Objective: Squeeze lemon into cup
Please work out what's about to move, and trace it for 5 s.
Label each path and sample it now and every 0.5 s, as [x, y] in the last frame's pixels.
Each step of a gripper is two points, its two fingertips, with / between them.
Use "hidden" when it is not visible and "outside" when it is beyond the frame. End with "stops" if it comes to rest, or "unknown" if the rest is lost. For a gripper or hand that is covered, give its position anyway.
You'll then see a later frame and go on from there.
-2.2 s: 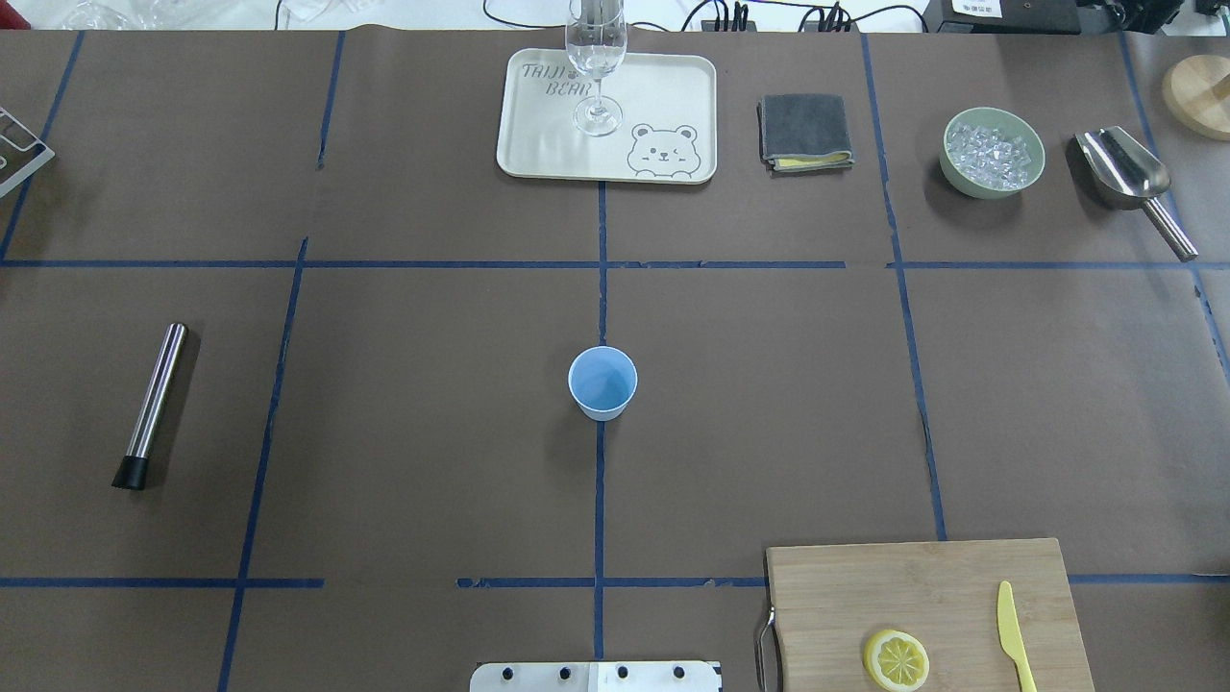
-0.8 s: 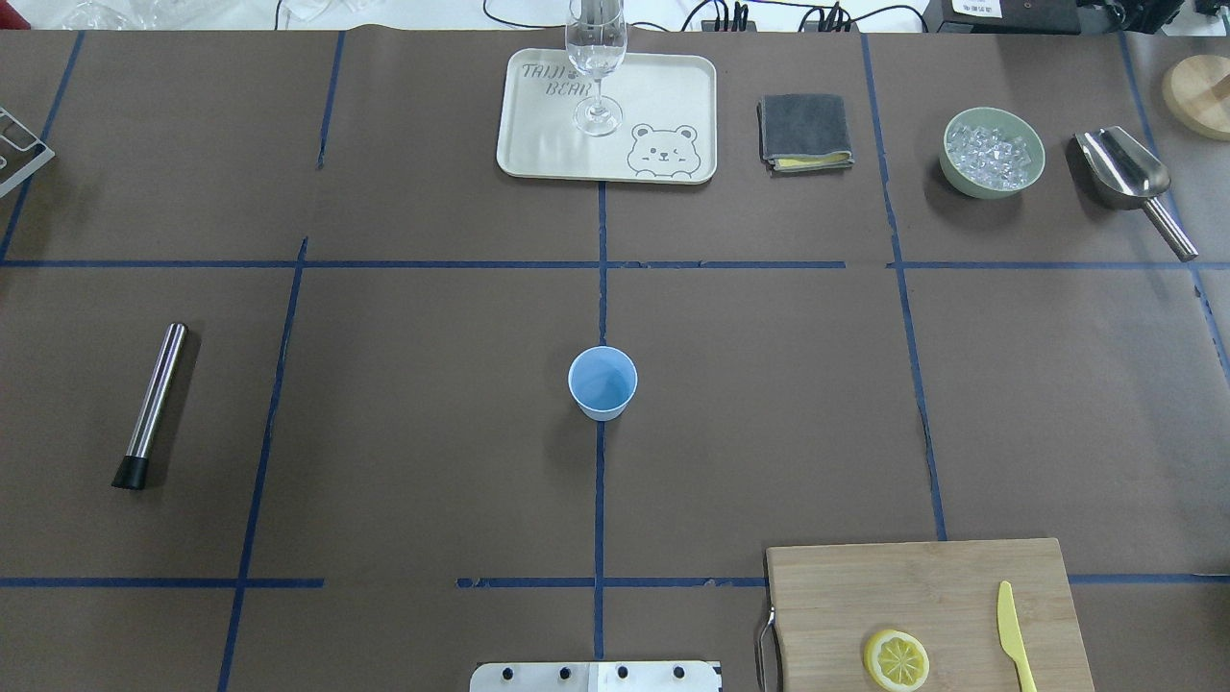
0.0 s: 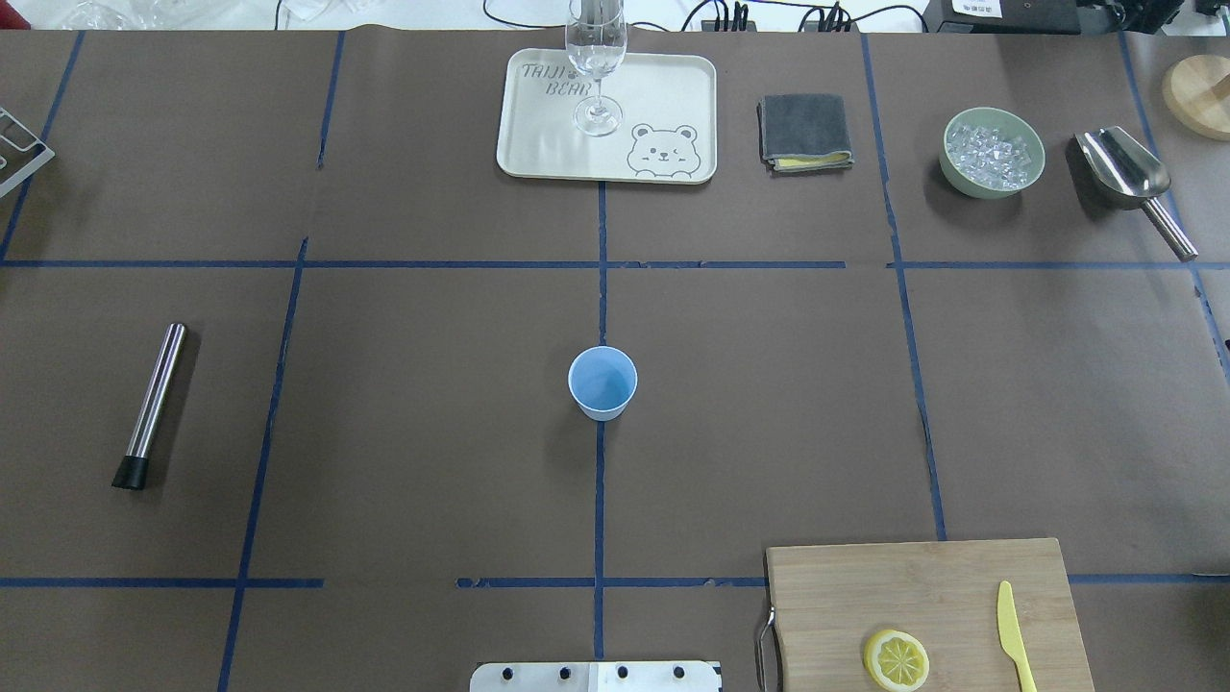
robot's right gripper: outside [1113, 409]/[1180, 392] [967, 518]/[1038, 503] [912, 608]/[988, 599] [899, 652]/[980, 653] [888, 666]/[969, 676] [876, 668]/[956, 678] [876, 668]/[957, 678] [868, 669]/[948, 679] stops

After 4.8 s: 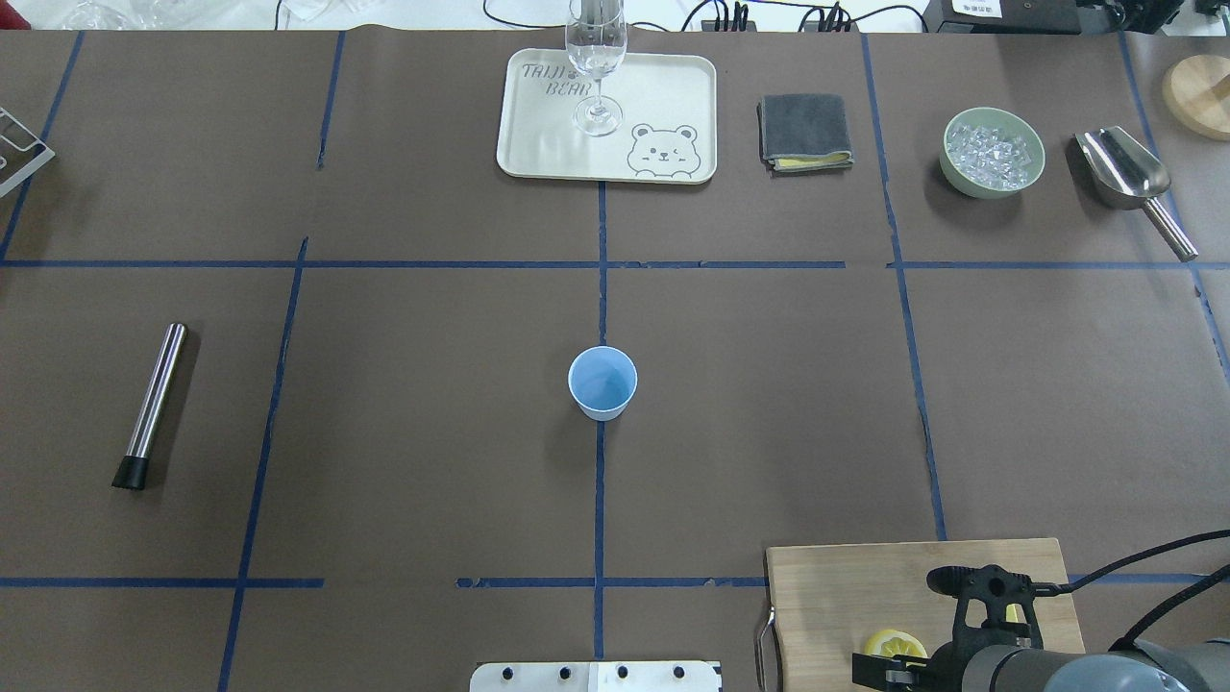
lemon slice: [899, 661] [898, 660] [899, 654] [899, 647] [899, 638] [896, 629] [885, 615] [837, 574] [714, 453] [653, 400] [629, 391]
robot's right gripper: [866, 666]/[946, 676] [863, 663]/[939, 673] [869, 659]/[925, 667] [871, 647]/[922, 655] [876, 640]/[916, 646] [878, 637]/[915, 643] [877, 628]/[916, 635] [802, 575]/[840, 586] [678, 454]/[716, 469] [592, 358]/[628, 375] [584, 357]/[620, 375]

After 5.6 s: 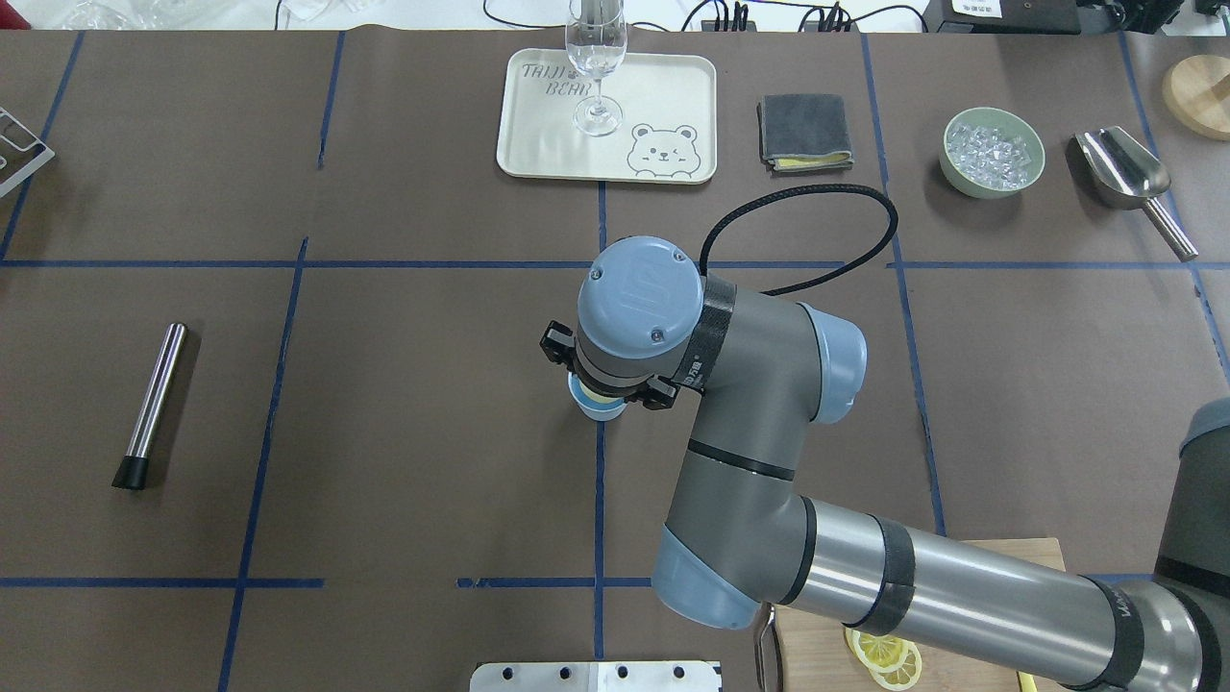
robot's left gripper: outside outside outside outside [76, 317]/[143, 327] [99, 346]/[165, 354] [129, 360]/[189, 368] [137, 364]/[187, 372] [141, 366]/[184, 373] [145, 367]/[182, 373] [163, 371]/[183, 375]
robot's right gripper: [582, 373]/[626, 394] [577, 372]/[629, 397] [618, 373]/[690, 405] [740, 365]/[819, 384] [840, 348]/[920, 353] [867, 351]/[945, 354] stops

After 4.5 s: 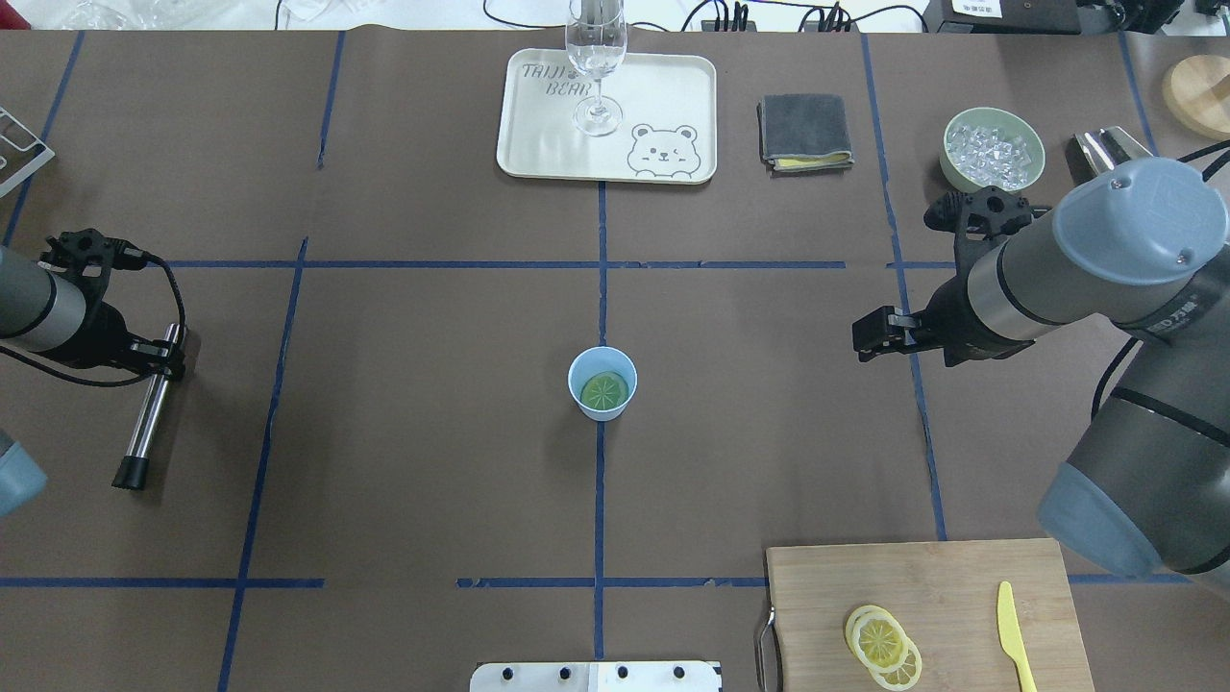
steel muddler with black tip: [152, 406] [153, 402] [173, 378] [256, 321] [423, 276] [526, 256] [571, 290] [614, 286] [643, 291] [634, 311] [621, 310]
robot's left gripper: [144, 367]/[183, 373] [162, 372]/[182, 376] [183, 341]/[203, 346] [258, 272]/[281, 275] [445, 231]/[469, 237] [525, 213]/[551, 222] [561, 253]/[588, 260] [588, 253]/[616, 261] [636, 247]/[665, 256] [628, 278]/[655, 288] [613, 268]/[639, 277]
robot's right gripper: [863, 355]/[942, 359] [867, 349]/[946, 354] [870, 344]/[949, 350] [891, 327]/[970, 335] [943, 309]/[1023, 315] [1005, 300]/[1085, 304] [1051, 295]/[1132, 298] [1057, 293]/[1137, 295] [1066, 290]/[1146, 290] [1074, 294]/[1151, 293] [1084, 302]/[1161, 302]

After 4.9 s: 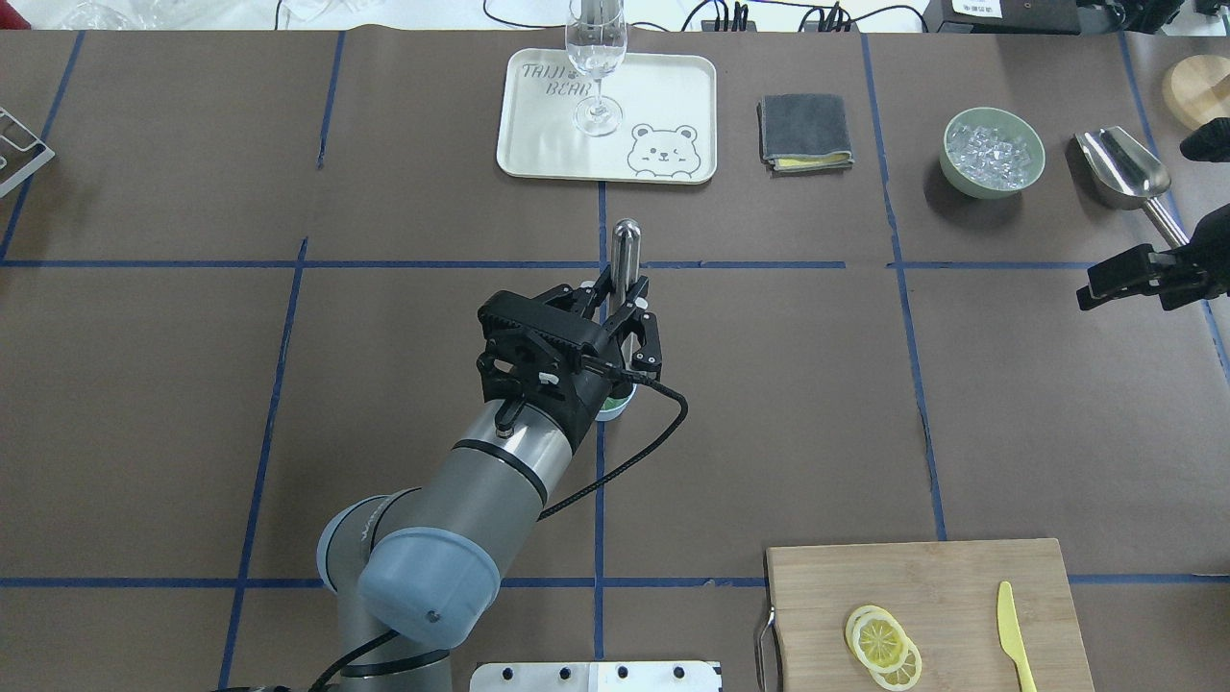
steel muddler with black tip: [623, 309] [617, 311] [611, 314] [611, 318] [611, 322] [608, 279] [590, 231] [424, 254] [282, 299] [207, 339] [188, 359]
robot's left gripper: [616, 272]/[642, 281] [606, 266]/[632, 275] [605, 278]/[629, 287] [602, 289]/[625, 297] [605, 289]/[628, 298] [631, 249]/[656, 262] [598, 192]/[622, 209] [429, 216]/[449, 232] [290, 262]/[313, 271] [209, 304]/[232, 310] [190, 328]/[213, 331]

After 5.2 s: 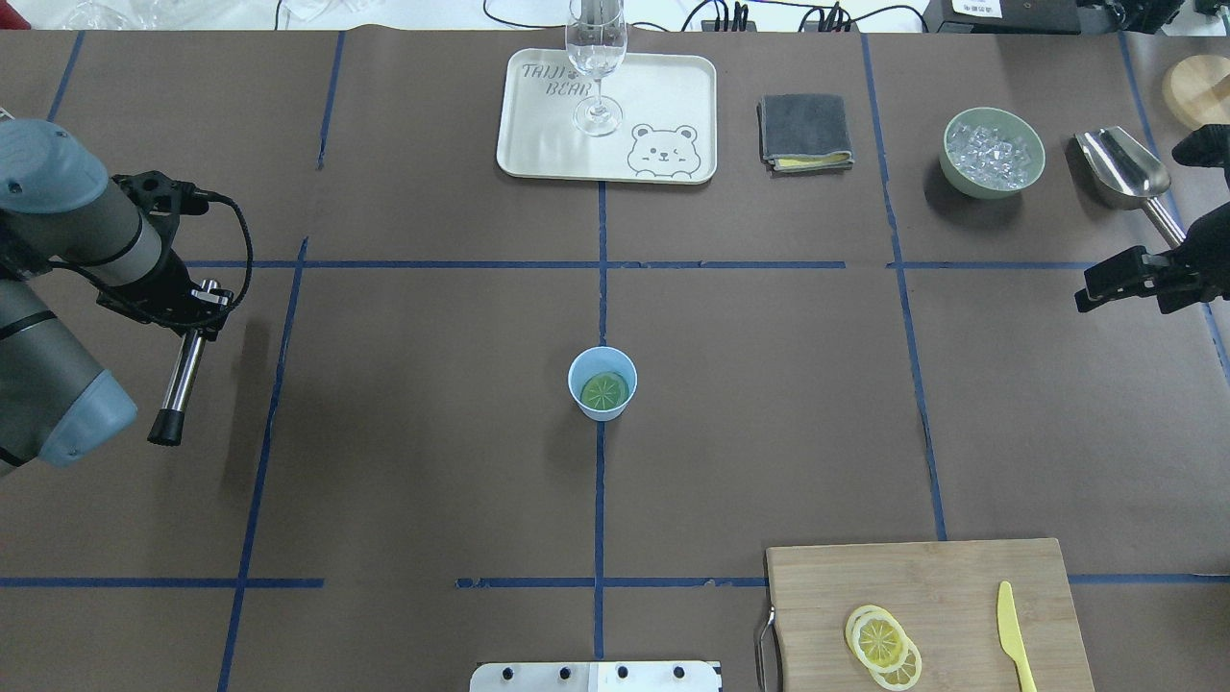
robot's left gripper: [190, 331]/[213, 333] [187, 338]/[209, 339] [191, 340]/[214, 341] [177, 329]/[240, 334] [92, 267]/[169, 279] outside outside outside outside outside outside
robot's right gripper: [1081, 305]/[1159, 306] [1081, 304]/[1158, 305] [1081, 305]/[1159, 305] [1083, 306]/[1161, 307] [1139, 283]/[1217, 282] outside outside outside outside outside outside

